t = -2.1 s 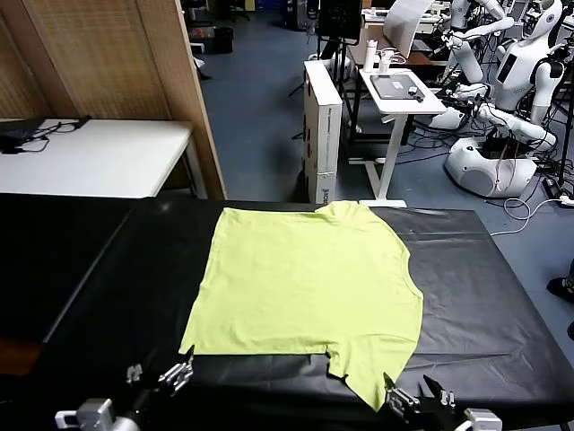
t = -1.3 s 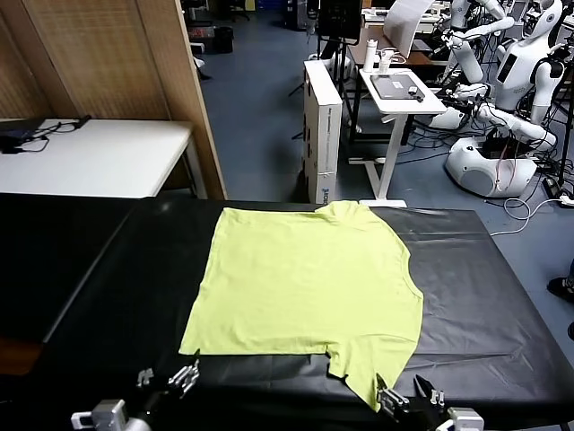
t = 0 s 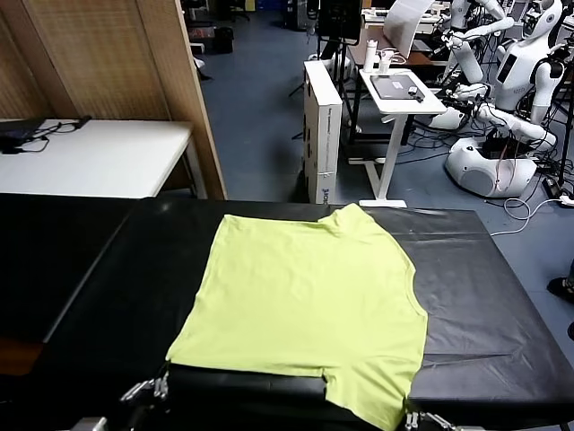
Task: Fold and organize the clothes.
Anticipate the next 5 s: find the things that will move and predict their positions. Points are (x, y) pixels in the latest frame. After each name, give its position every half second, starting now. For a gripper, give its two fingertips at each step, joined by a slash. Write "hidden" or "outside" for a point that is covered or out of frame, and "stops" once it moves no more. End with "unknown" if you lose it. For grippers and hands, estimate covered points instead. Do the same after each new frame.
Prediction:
lime green t-shirt: (309, 304) (310, 295) (308, 281) (305, 274) (305, 272) (305, 272) (305, 272) (305, 272) (304, 274) (296, 285) (292, 295)
robot's left gripper: (170, 360)/(174, 359) (174, 319)/(177, 318) (183, 290)/(186, 289) (190, 284)/(193, 283) (191, 286)/(195, 285) (170, 294)/(204, 289) (173, 315)/(208, 310) (182, 318)/(215, 314) (196, 317)/(199, 317) (179, 335)/(183, 335) (158, 354)/(181, 351)
robot's right gripper: (399, 377)/(395, 377) (395, 324)/(392, 324) (396, 290)/(393, 290) (387, 274)/(384, 274) (388, 274)/(383, 274) (411, 287)/(377, 292) (419, 314)/(384, 320) (419, 321)/(390, 326) (409, 325)/(405, 326) (404, 347)/(401, 348) (417, 350)/(387, 358)

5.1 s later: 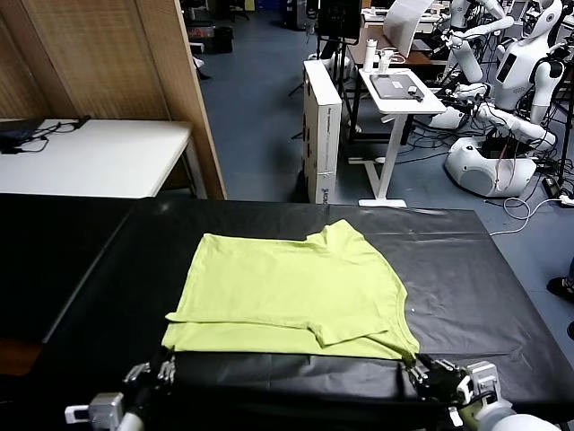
robot's left gripper: (149, 359)/(182, 356) (157, 319)/(195, 313) (182, 256)/(212, 252) (195, 229)/(224, 227) (197, 232)/(224, 229) (196, 236)/(222, 233) (201, 234)/(218, 232) (208, 232)/(212, 231) (204, 229)/(207, 228) (193, 248)/(196, 248) (192, 283)/(196, 283)
robot's right gripper: (419, 348)/(381, 358) (419, 284)/(383, 292) (405, 231)/(373, 234) (380, 222)/(351, 225) (377, 230)/(350, 232) (372, 229)/(345, 231) (363, 230)/(350, 232) (359, 230)/(354, 231) (362, 220)/(358, 221) (372, 241)/(367, 242) (377, 289)/(372, 291)

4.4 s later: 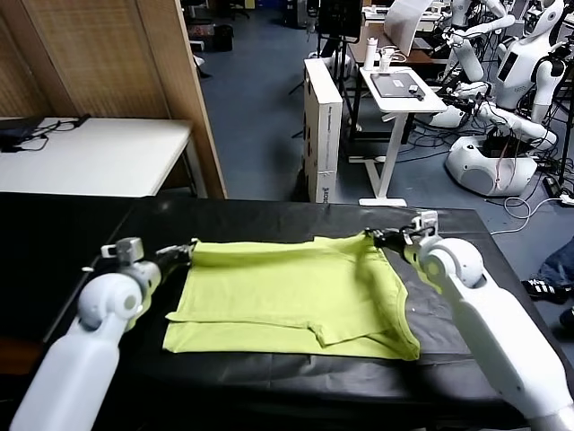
lime green t-shirt: (291, 300) (291, 305) (291, 311) (291, 315) stops
robot's left gripper: (193, 245)/(197, 244) (193, 274)/(197, 275) (185, 302)/(189, 302) (182, 300)/(186, 300) (190, 303)/(194, 303) (194, 304)/(198, 304) (192, 302)/(196, 302) (185, 299)/(189, 299) (178, 309)/(182, 309) (165, 320)/(189, 320) (147, 289)/(183, 286)
robot's right gripper: (370, 235)/(366, 236) (377, 279)/(373, 281) (380, 309)/(376, 311) (380, 304)/(373, 307) (388, 300)/(358, 312) (375, 304)/(367, 307) (379, 302)/(376, 303) (384, 308)/(381, 310) (387, 316)/(384, 318) (388, 314)/(366, 325) (404, 281)/(372, 290)

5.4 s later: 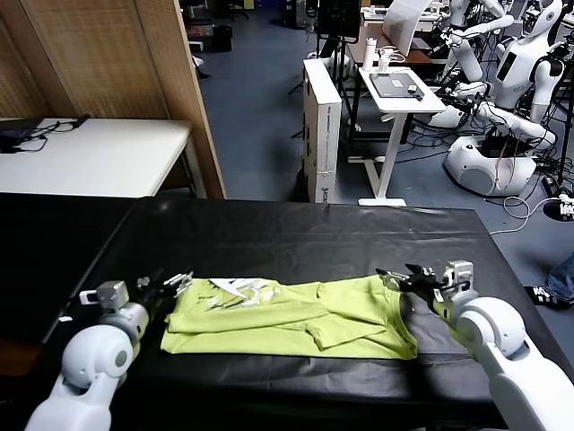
robot's left gripper: (165, 268)/(198, 265) (172, 276)/(204, 272) (174, 282)/(205, 276) (188, 280)/(191, 279) (182, 276)/(187, 275) (155, 278)/(187, 273) (160, 310)/(186, 303) (167, 317)/(192, 310) (178, 315)/(203, 308) (178, 316)/(200, 309) (185, 310)/(189, 309)
robot's right gripper: (403, 261)/(372, 265) (395, 266)/(365, 269) (393, 269)/(365, 272) (382, 271)/(379, 271) (382, 266)/(377, 266) (411, 240)/(379, 245) (423, 258)/(389, 266) (423, 268)/(388, 276) (419, 269)/(384, 278) (416, 268)/(380, 278) (414, 269)/(378, 278)

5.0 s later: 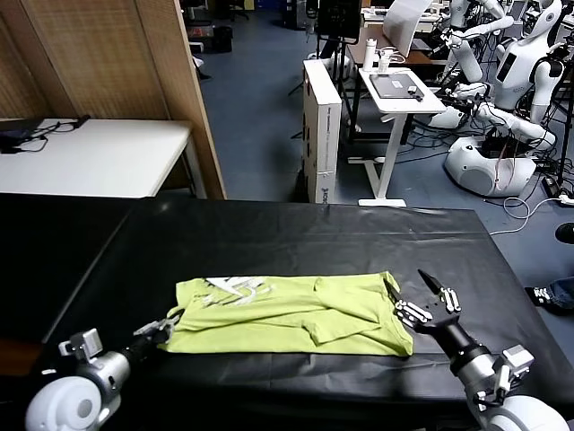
lime green t-shirt: (287, 315) (240, 314) (265, 315) (285, 315) (294, 316) stops
robot's left gripper: (185, 310)/(189, 309) (137, 292)/(142, 292) (205, 291)/(209, 291) (289, 297)/(293, 297) (325, 305)/(330, 305) (336, 305)/(341, 305) (328, 312)/(349, 312) (299, 299)/(329, 295) (255, 291)/(283, 284) (252, 295)/(281, 288) (256, 295)/(285, 289)
robot's right gripper: (414, 269)/(378, 278) (413, 272)/(378, 280) (429, 287)/(392, 294) (436, 302)/(398, 308) (435, 305)/(398, 311) (430, 308)/(393, 314) (419, 307)/(383, 316) (373, 312)/(343, 337) (338, 333)/(312, 366) (329, 342)/(315, 362) (339, 346)/(337, 349)

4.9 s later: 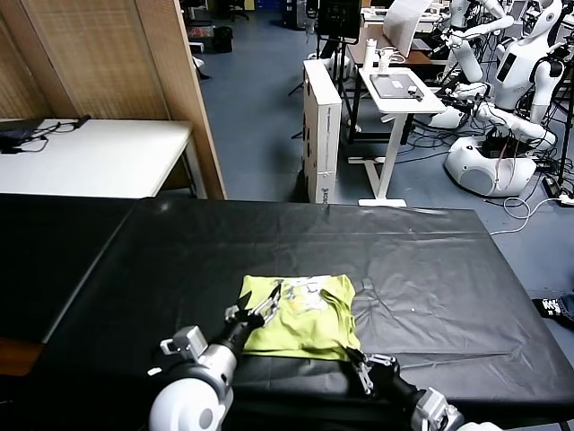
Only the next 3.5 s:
robot's left gripper: (255, 295)/(284, 288) (256, 297)/(285, 290) (249, 301)/(279, 294) (237, 308)/(268, 301) (232, 308)/(262, 300) (200, 305)/(234, 301) (171, 334)/(210, 334) (169, 350)/(210, 351)
robot's right gripper: (336, 344)/(333, 347) (353, 338)/(335, 357) (363, 298)/(333, 322) (341, 276)/(315, 300) (363, 271)/(334, 291) (389, 257)/(355, 270) (431, 303)/(391, 309) (427, 351)/(386, 355)

